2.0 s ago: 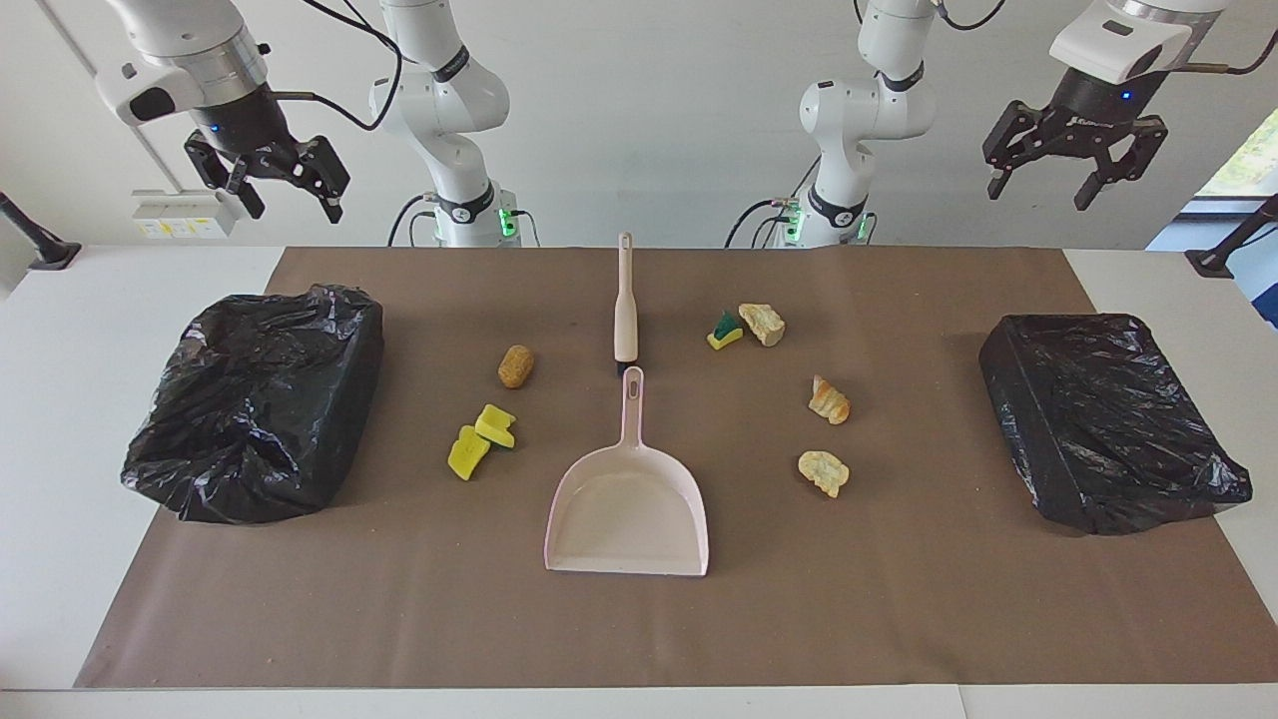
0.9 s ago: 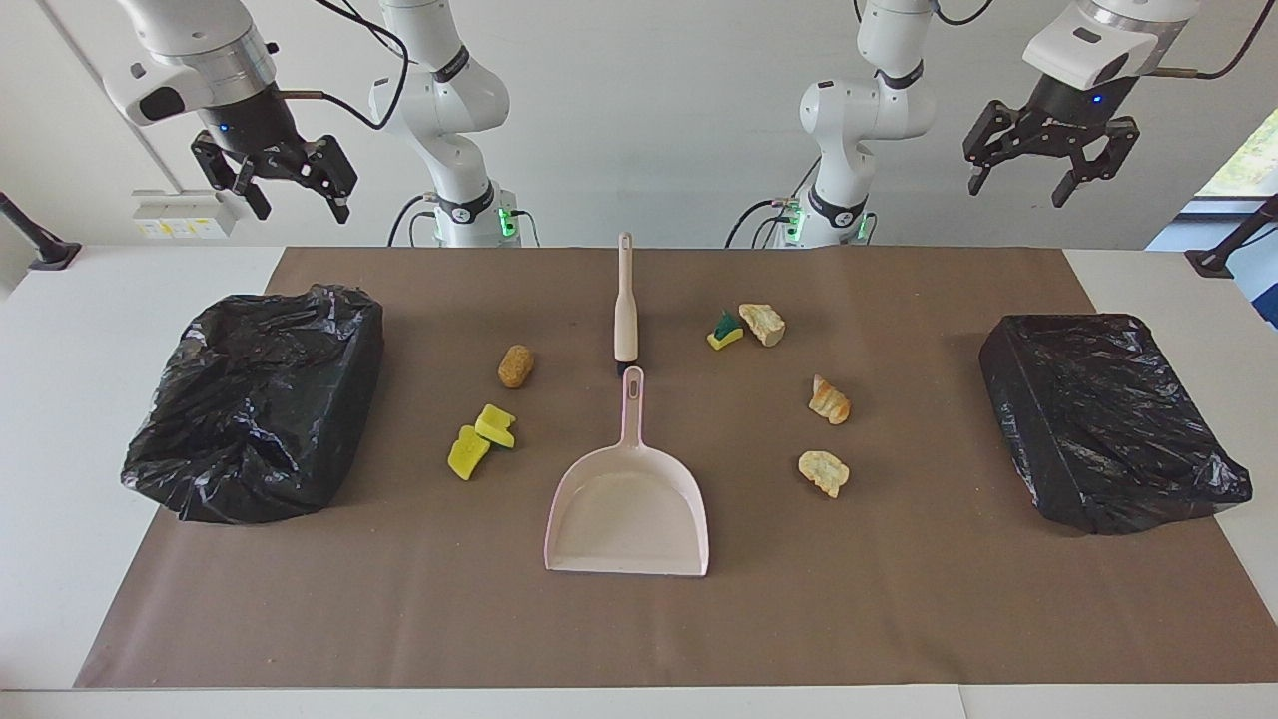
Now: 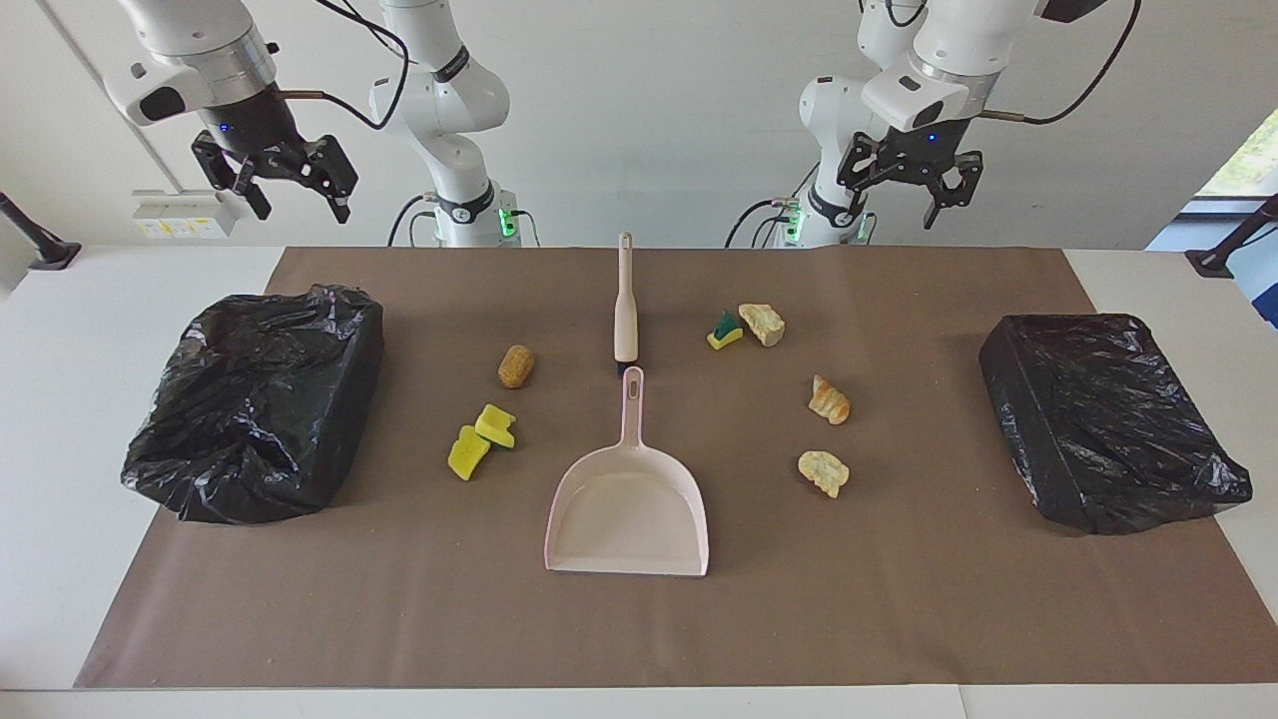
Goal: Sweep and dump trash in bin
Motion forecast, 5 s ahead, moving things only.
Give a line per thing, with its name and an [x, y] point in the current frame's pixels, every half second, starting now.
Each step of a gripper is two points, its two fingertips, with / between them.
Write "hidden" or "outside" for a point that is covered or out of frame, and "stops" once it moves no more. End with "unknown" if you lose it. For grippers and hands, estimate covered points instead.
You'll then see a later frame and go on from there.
beige hand brush: [625, 312] [625, 312] [625, 312] [625, 312] [625, 312] [625, 312] [630, 314] [637, 316] [671, 319] [759, 337] [836, 387]
robot's left gripper: [855, 212]/[925, 225] [814, 217]/[880, 230] [700, 241]/[756, 252] [615, 262]/[665, 271] [606, 267]/[652, 274] [607, 271]/[652, 276] [616, 274]/[641, 277] [634, 273]/[646, 273] [659, 269]/[672, 269] [743, 280]/[757, 279] [838, 328]/[853, 330]
robot's right gripper: [269, 215]/[343, 219] [269, 215]/[343, 219] [269, 215]/[343, 219] [269, 215]/[343, 219] [269, 215]/[342, 219] [269, 215]/[342, 219] [269, 215]/[342, 219] [269, 215]/[342, 219] [272, 219]/[345, 223] [382, 303]/[450, 306] [486, 364]/[547, 376]

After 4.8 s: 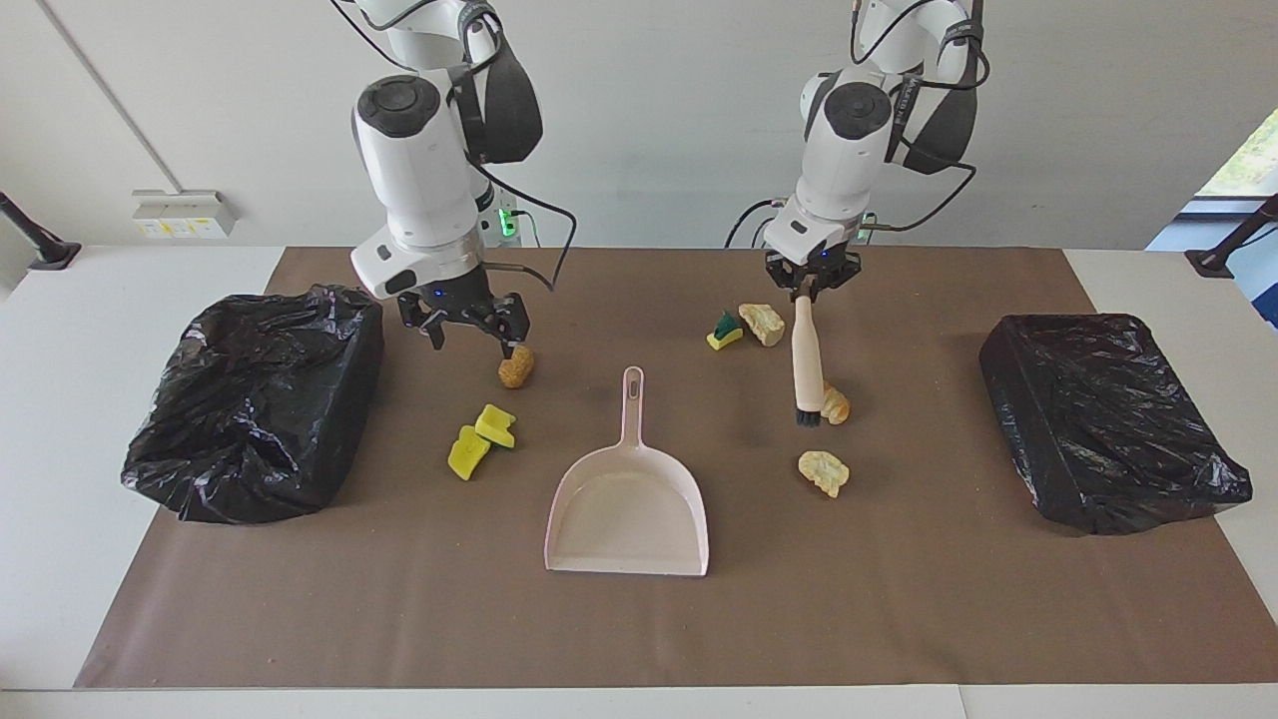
beige hand brush: [807, 357] [872, 425] [896, 474] [881, 476] [854, 451] [832, 411] [829, 379] [860, 377] [890, 370] [887, 351] [796, 341]
pink dustpan: [627, 499] [627, 499] [627, 499] [627, 499] [632, 502] [638, 492] [640, 423] [628, 375] [638, 358] stops
orange croissant piece: [829, 399] [829, 399] [829, 399] [829, 399] [829, 399] [824, 393] [817, 381] [817, 381] [817, 382] [816, 381] [776, 377]
pale pastry piece: [823, 471] [823, 471] [823, 471] [823, 471] [805, 443] [782, 405] [765, 384] [766, 385] [767, 385] [767, 385] [752, 385]
robot's left gripper: [794, 300]/[809, 300] [884, 363]/[900, 367] [916, 419]/[932, 426] [913, 423]/[928, 431] [897, 414]/[909, 425] [879, 376]/[887, 389] [873, 343]/[881, 355] [877, 327]/[891, 333] [895, 317]/[911, 320] [873, 294]/[887, 293] [775, 293]/[788, 292]
robot's right gripper: [442, 345]/[506, 354] [546, 376]/[604, 387] [593, 390]/[649, 398] [600, 400]/[655, 406] [611, 408]/[636, 409] [602, 416]/[621, 410] [555, 360]/[568, 347] [530, 345]/[537, 330] [564, 342]/[567, 328] stops

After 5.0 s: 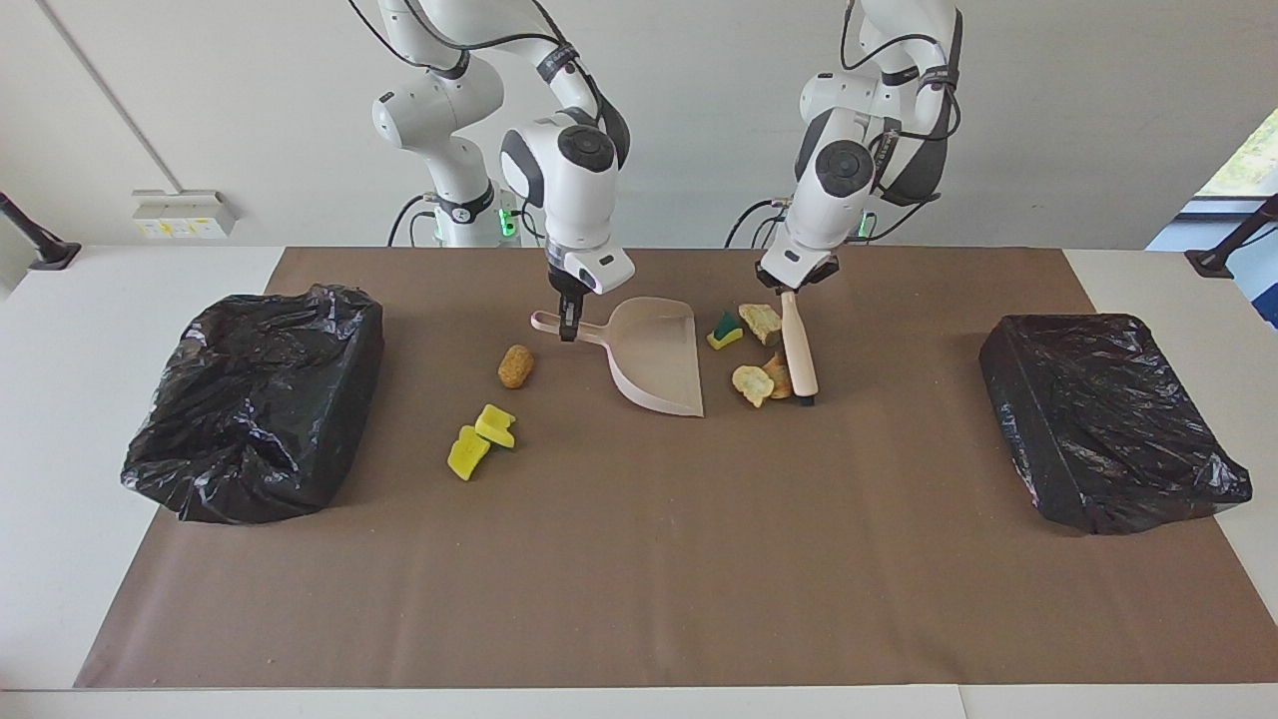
beige hand brush: [797, 342] [721, 335] [692, 330] [764, 315] [779, 298] [762, 293] [720, 313] [690, 328] [711, 342] [744, 355] [727, 339]
pink dustpan: [645, 352] [638, 357] [637, 357] [642, 361] [643, 362] [643, 362] [643, 362] [643, 362] [643, 362] [638, 362] [570, 373]
green and yellow sponge piece: [725, 330] [704, 323] [694, 320] [693, 321] [693, 322] [692, 322] [664, 325] [635, 333] [627, 336] [622, 334] [563, 339]
beige bread chunk: [761, 324] [744, 318] [741, 318] [741, 318] [741, 318] [736, 319] [698, 335] [663, 345] [655, 346] [653, 344] [596, 356]
orange croissant piece: [777, 377] [698, 372] [677, 370] [680, 369] [681, 369] [681, 369] [676, 373] [657, 372] [647, 369] [642, 369] [579, 382]
pale pastry piece: [753, 385] [674, 382] [651, 382] [652, 383] [653, 383] [653, 383] [650, 386] [643, 389] [639, 389] [633, 389] [559, 404]
robot's left gripper: [776, 293]/[789, 291] [715, 287]/[728, 289] [683, 279]/[697, 282] [748, 260]/[761, 258] [767, 242]/[779, 237] [724, 252]/[735, 245] [683, 282]/[693, 276] [662, 287]/[675, 285] [689, 284]/[702, 284] [729, 309]/[743, 307] [711, 296]/[724, 294]
robot's right gripper: [568, 340]/[570, 326] [562, 344]/[564, 330] [560, 346]/[562, 332] [562, 354]/[563, 340] [563, 358]/[564, 344] [563, 358]/[564, 344] [563, 358]/[564, 344] [563, 358]/[564, 344] [563, 358]/[564, 344] [562, 357]/[563, 343] [482, 354]/[487, 338]

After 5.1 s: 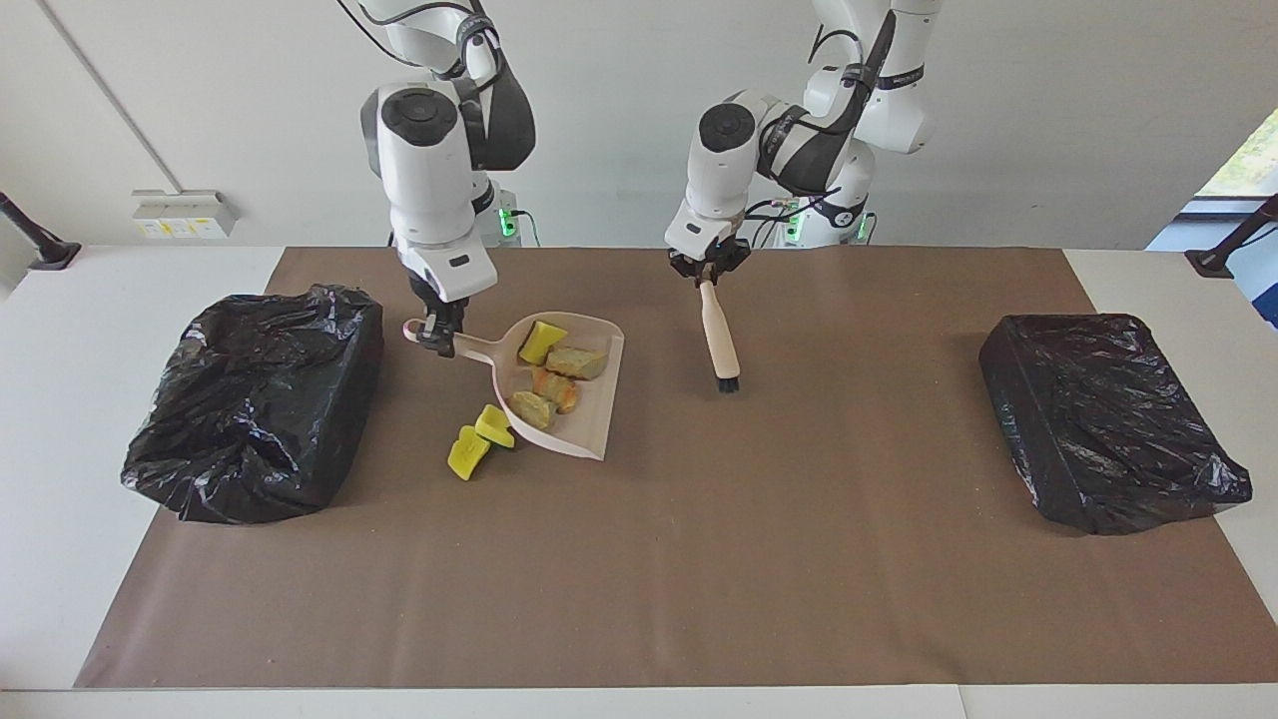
beige hand brush: [719, 332] [666, 288] [660, 284] stops
pink dustpan: [545, 377] [384, 387] [286, 371] [231, 357] [215, 341] [180, 287] [249, 300] [325, 350] [420, 412] [542, 452] [634, 470]
green and yellow sponge piece: [541, 342] [395, 347] [298, 330] [264, 322] [300, 323] [293, 331] hidden hidden [290, 334] stops
beige bread chunk: [575, 362] [425, 371] [329, 357] [290, 352] [316, 358] [322, 361] [322, 362] hidden [322, 362] stops
orange croissant piece: [555, 387] [392, 395] [293, 380] [255, 368] [285, 357] [287, 360] hidden hidden [282, 365] stops
pale pastry piece: [531, 409] [360, 419] [261, 400] [234, 392] [292, 395] [304, 395] [304, 395] hidden [304, 395] stops
robot's left gripper: [697, 285]/[710, 283] [652, 249]/[664, 248] [644, 241]/[656, 241] [645, 242]/[657, 242] [642, 252]/[675, 252] [680, 281]/[733, 288] [812, 285]/[880, 296] [895, 247]/[971, 256] [937, 240]/[1013, 248] [973, 239]/[1050, 247] [983, 238]/[1060, 246]
robot's right gripper: [446, 355]/[453, 338] [276, 349]/[290, 333] [172, 327]/[188, 312] [103, 312]/[116, 295] [102, 321]/[105, 303] [40, 244]/[46, 225] [110, 222]/[128, 210] [236, 265]/[259, 256] [372, 321]/[394, 315] [519, 363]/[540, 361] [648, 373]/[668, 373]

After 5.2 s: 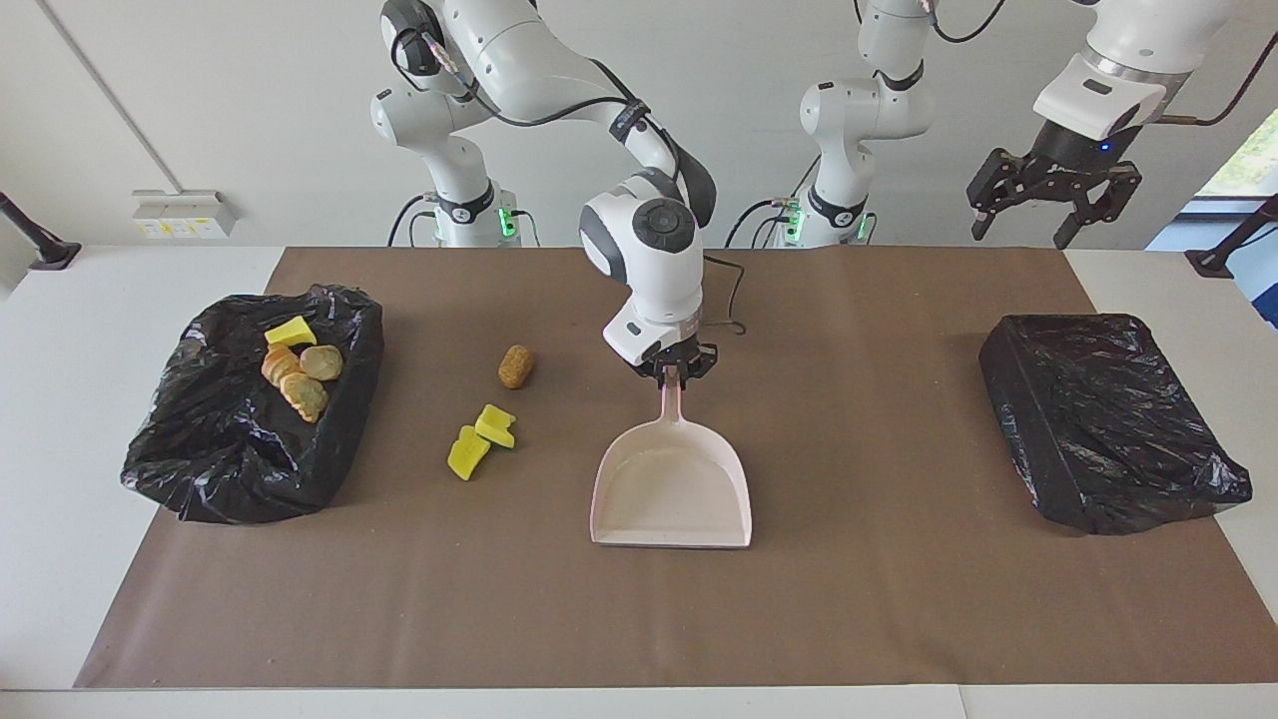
beige hand brush: [659, 278] [659, 278] [659, 278] [659, 278] [659, 278] [659, 278] [657, 278] [648, 278] [603, 278] [492, 297] [444, 361]
pink dustpan: [669, 475] [667, 475] [667, 475] [667, 475] [667, 475] [667, 475] [662, 475] [659, 477] [670, 474] [676, 454] [669, 428]
robot's left gripper: [981, 236]/[1058, 244] [974, 235]/[1051, 243] [942, 246]/[1021, 259] [798, 308]/[869, 328] [679, 372]/[739, 388] [657, 397]/[711, 410] [650, 395]/[693, 405] [665, 401]/[683, 405] [706, 398]/[723, 405] [734, 395]/[747, 408] [739, 388]/[747, 403]
robot's right gripper: [662, 386]/[681, 386] [637, 369]/[686, 372] [611, 298]/[667, 301] [625, 241]/[675, 241] [632, 235]/[677, 238] [634, 234]/[679, 237] [642, 239]/[670, 240] [649, 237]/[662, 237] [595, 227]/[609, 227] [484, 241]/[499, 240] [408, 295]/[425, 294]

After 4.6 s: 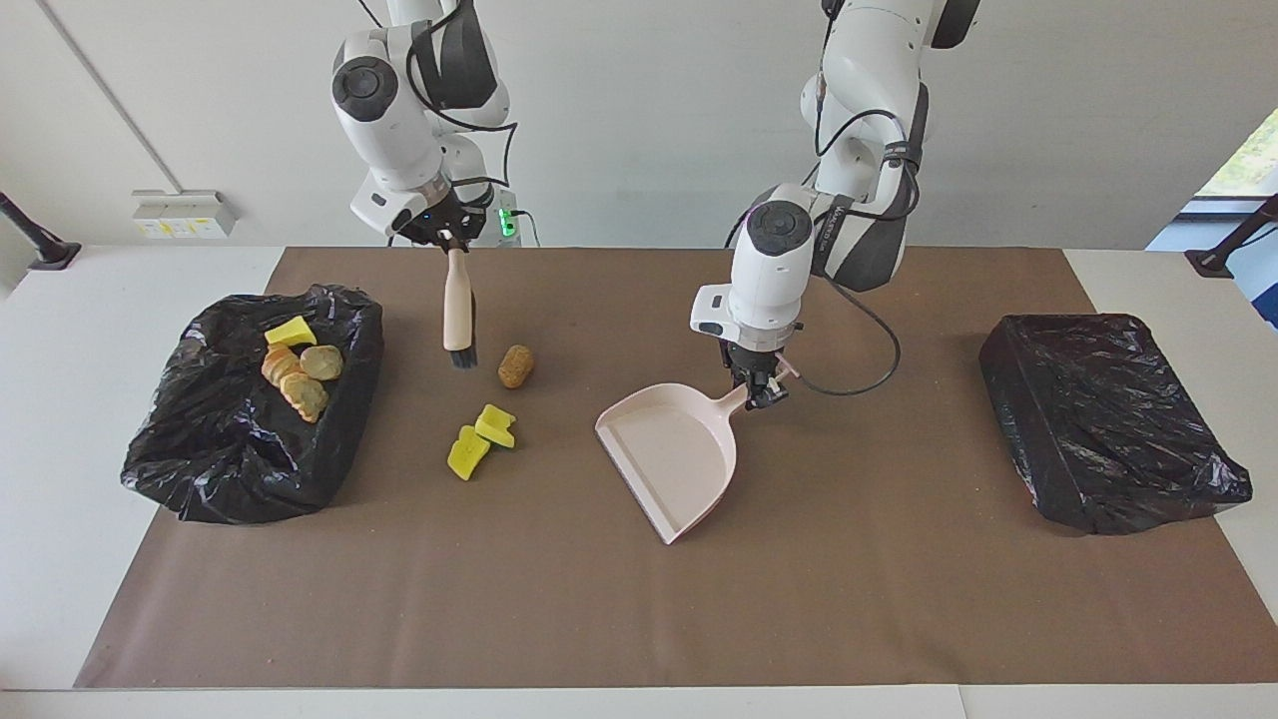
beige hand brush: [459, 304] [439, 382] [447, 432] [537, 400] [583, 384] [520, 347] [469, 321] [487, 329] [537, 347] [619, 350] [615, 336]
pink dustpan: [677, 447] [665, 421] [658, 400] [660, 397] [661, 399] [661, 399] [663, 398] [664, 391] [663, 383] [664, 384] [671, 391]
brown bread nugget: [515, 365] [515, 365] [515, 365] [515, 365] [515, 365] [515, 365] [515, 365] [526, 368] [560, 375] [648, 395] [654, 407]
small yellow sponge piece: [495, 425] [495, 425] [508, 416] [564, 379] [617, 368] [633, 365] [635, 365] [636, 360] [639, 355] [658, 361] [668, 369]
yellow sponge piece: [467, 451] [467, 451] [487, 443] [565, 409] [619, 401] [635, 399] [638, 399] [638, 393] [644, 387] [677, 392] [689, 399]
robot's left gripper: [739, 393]/[751, 407] [736, 384]/[744, 399] [726, 365]/[732, 379] [729, 363]/[735, 377] [730, 364]/[736, 378] [730, 365]/[737, 379] [730, 365]/[737, 379] [732, 358]/[737, 372] [731, 355]/[736, 369] [732, 356]/[737, 370] [740, 361]/[746, 375]
robot's right gripper: [450, 251]/[465, 249] [404, 330]/[421, 329] [416, 382]/[432, 380] [511, 352]/[525, 348] [577, 334]/[590, 330] [482, 287]/[498, 284] [467, 259]/[481, 259] [481, 278]/[494, 278] [536, 301]/[549, 301] [627, 307]/[639, 305] [601, 287]/[615, 285]

